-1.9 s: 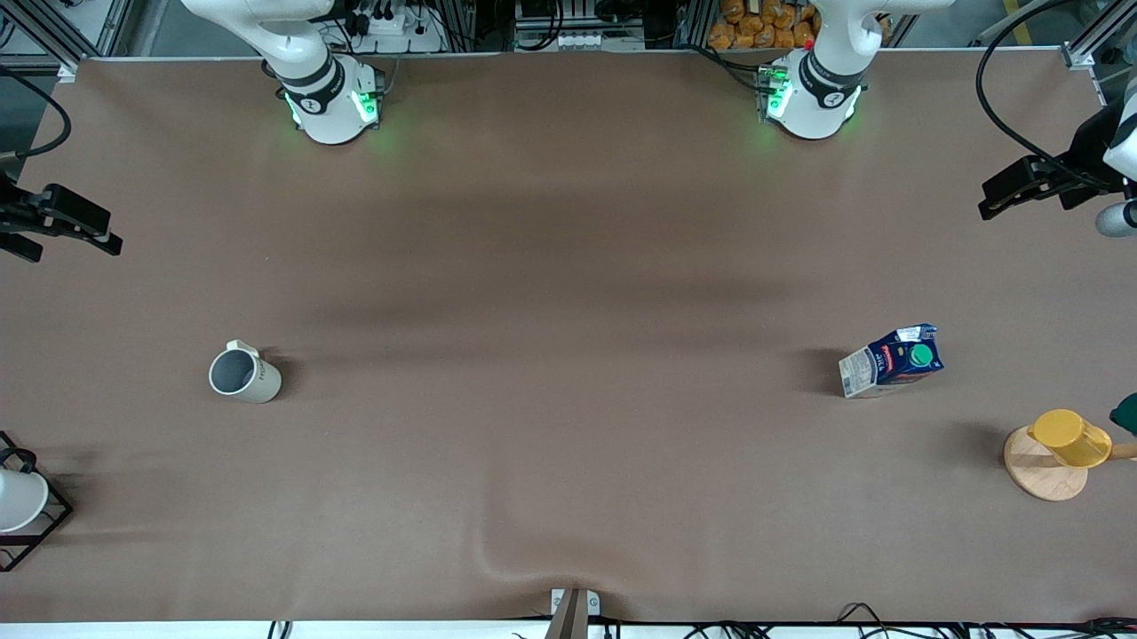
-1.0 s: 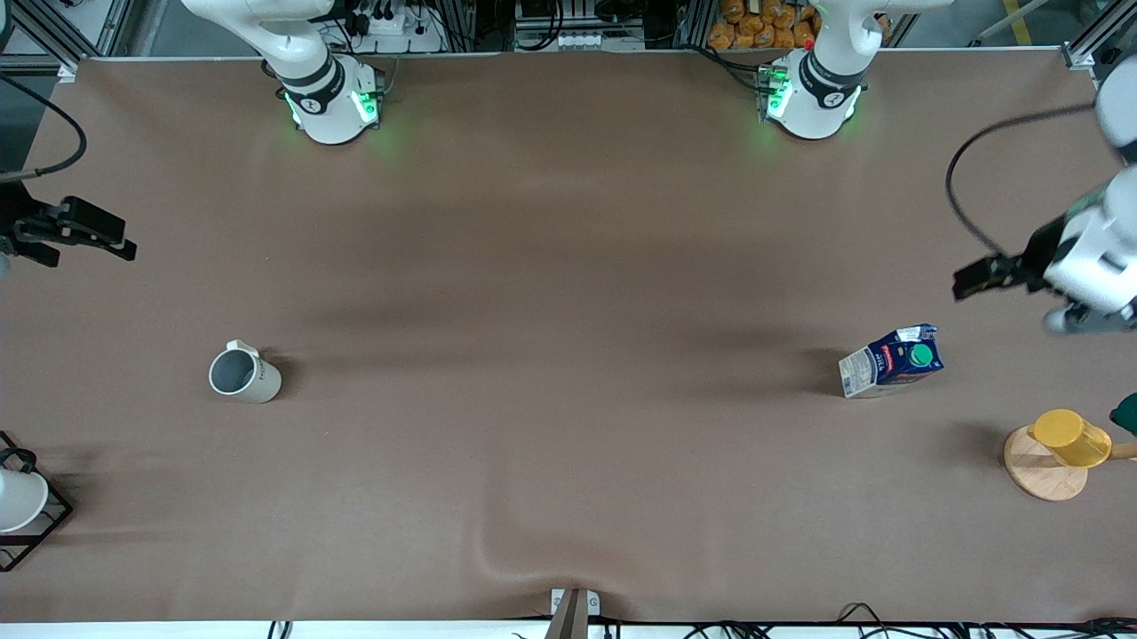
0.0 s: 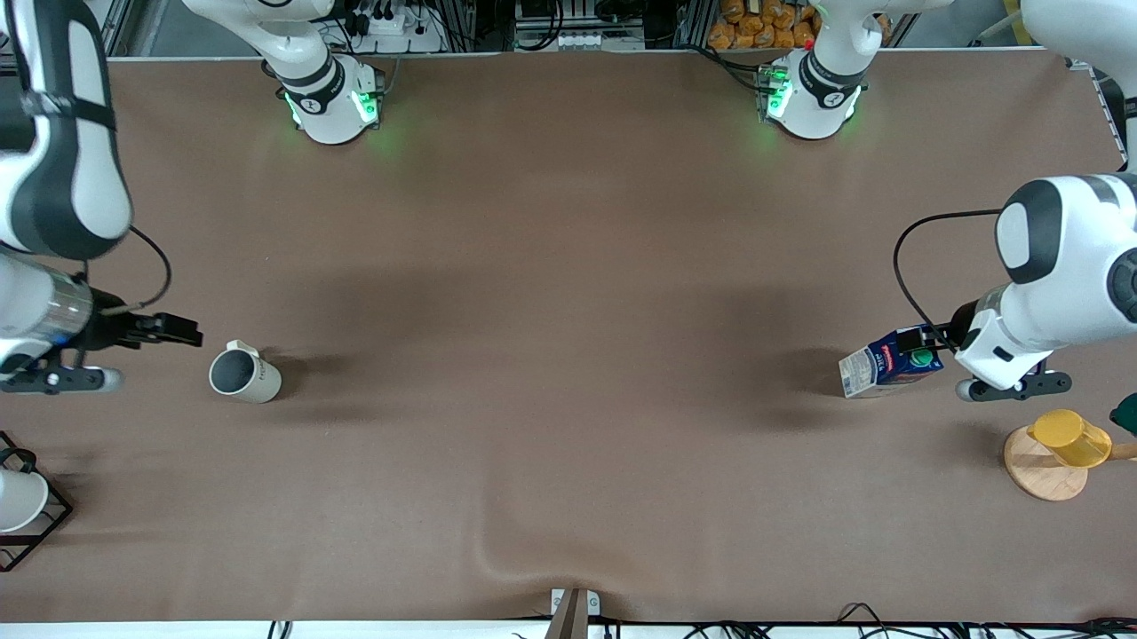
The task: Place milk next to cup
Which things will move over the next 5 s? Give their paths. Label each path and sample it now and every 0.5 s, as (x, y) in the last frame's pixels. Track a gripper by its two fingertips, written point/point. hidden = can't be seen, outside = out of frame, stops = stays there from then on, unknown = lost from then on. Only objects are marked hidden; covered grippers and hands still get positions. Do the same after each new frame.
grey-white cup: (245, 373) (245, 373) (245, 373) (249, 373) (267, 375) (318, 378) (430, 358) (494, 349) (532, 348) (560, 348) (560, 348)
blue and white milk carton: (890, 360) (890, 360) (890, 360) (891, 362) (897, 370) (890, 361) (865, 340) (821, 323) (771, 309) (720, 294) (666, 279)
robot's left gripper: (902, 347)/(958, 340) (897, 352)/(952, 345) (895, 352)/(945, 346) (900, 353)/(934, 349) (911, 360)/(934, 357) (907, 355)/(931, 353) (879, 332)/(904, 331) (829, 314)/(854, 316) (785, 301)/(809, 301) (726, 279)/(750, 276) (670, 260)/(693, 255)
robot's right gripper: (139, 342)/(196, 339) (157, 358)/(209, 355) (179, 375)/(226, 372) (211, 375)/(226, 374) (229, 379)/(231, 378) (277, 380)/(279, 380) (407, 353)/(409, 353) (505, 332)/(506, 333) (547, 330)/(549, 331) (538, 328)/(561, 341) (502, 300)/(549, 327)

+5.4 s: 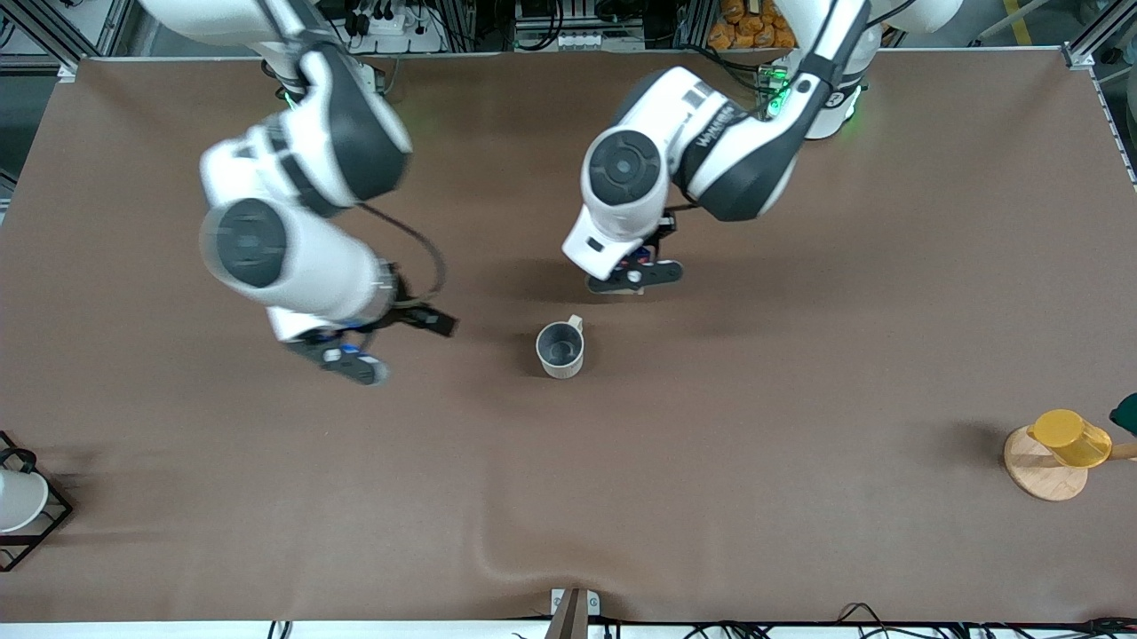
blue and white milk carton: (620, 266) (589, 276) (578, 280) (570, 285) stops
robot's left gripper: (616, 242)/(638, 239) (582, 254)/(604, 252) (571, 262)/(592, 261) (564, 272)/(585, 270) (559, 274)/(592, 272) (540, 260)/(595, 258) (668, 258)/(734, 248) (869, 270)/(938, 258) (921, 257)/(989, 244) (937, 242)/(1007, 229) (966, 231)/(1037, 220)
robot's right gripper: (390, 302)/(444, 325) (244, 315)/(301, 330) (131, 326)/(189, 327) (72, 283)/(136, 279) (67, 280)/(132, 273) (71, 273)/(137, 269) (53, 258)/(121, 256) (47, 252)/(116, 250) stops

